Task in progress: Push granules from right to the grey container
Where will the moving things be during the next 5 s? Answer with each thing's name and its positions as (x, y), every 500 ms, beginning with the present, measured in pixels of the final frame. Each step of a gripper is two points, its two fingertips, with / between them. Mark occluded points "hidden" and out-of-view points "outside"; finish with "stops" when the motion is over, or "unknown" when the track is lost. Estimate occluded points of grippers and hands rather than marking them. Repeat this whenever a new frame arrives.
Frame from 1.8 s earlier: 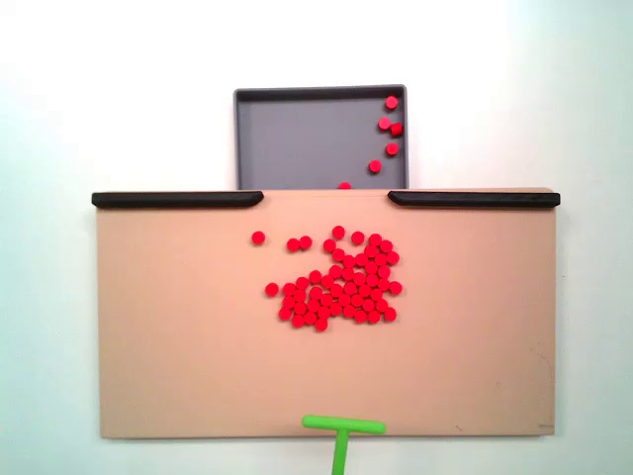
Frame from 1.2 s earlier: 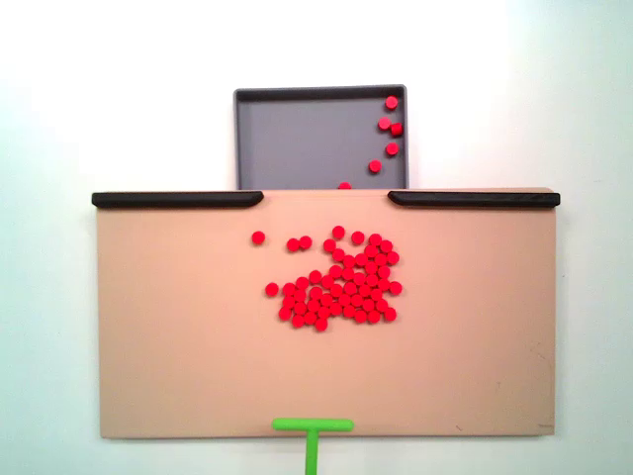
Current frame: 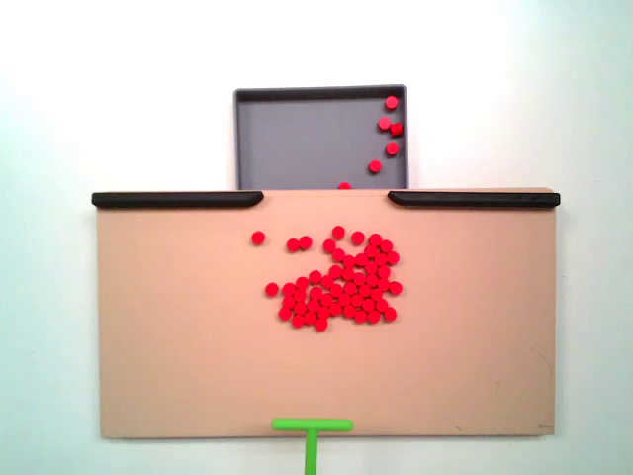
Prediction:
green T-shaped pusher: (312, 450) (308, 450) (330, 451) (353, 452) (380, 455) (420, 448) (447, 412) (463, 362) (478, 312) (484, 287) (483, 278)
black robot gripper: outside outside outside outside outside (497, 448)/(490, 473) (505, 417)/(497, 444) (519, 366)/(511, 394) (533, 315)/(524, 345) (537, 288)/(528, 320) (535, 278)/(525, 310)

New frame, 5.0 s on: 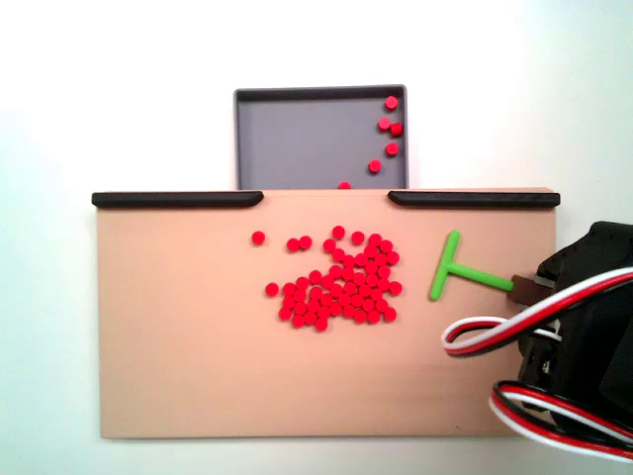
green T-shaped pusher: (483, 278) (468, 272) (457, 269) (446, 267) (435, 265) (427, 263) (423, 263) (419, 262) (415, 262) (413, 262) (409, 254)
black robot gripper: (535, 278)/(525, 310) (520, 271)/(511, 302) (510, 267)/(501, 297) (498, 263)/(491, 294) (486, 260)/(479, 291) (477, 257)/(471, 288) (474, 256)/(468, 287) (470, 256)/(464, 286) (467, 255)/(461, 286) (464, 255)/(458, 286) (461, 255)/(452, 284)

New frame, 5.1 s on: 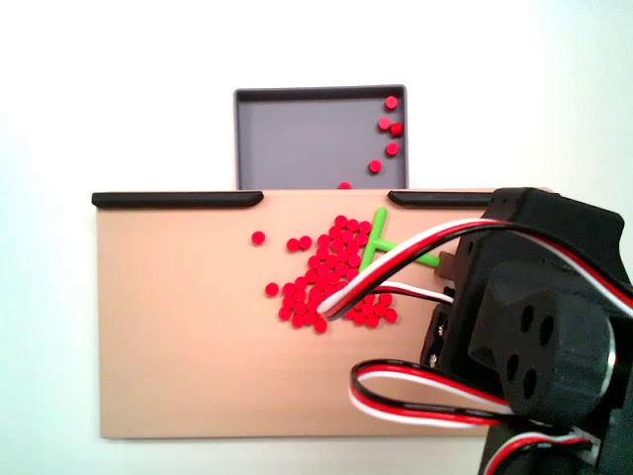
green T-shaped pusher: (408, 252) (405, 247) (399, 241) (392, 236) (387, 227) (382, 218) (378, 208) (370, 225) (343, 357) (333, 413) (342, 412)
black robot gripper: (460, 254)/(450, 284) (457, 253)/(445, 282) (449, 251)/(435, 279) (440, 248)/(425, 275) (434, 246)/(416, 271) (428, 244)/(406, 266) (418, 241)/(393, 258) (397, 268)/(376, 278) (339, 414)/(358, 417) (317, 473)/(351, 473) (324, 473)/(358, 473)

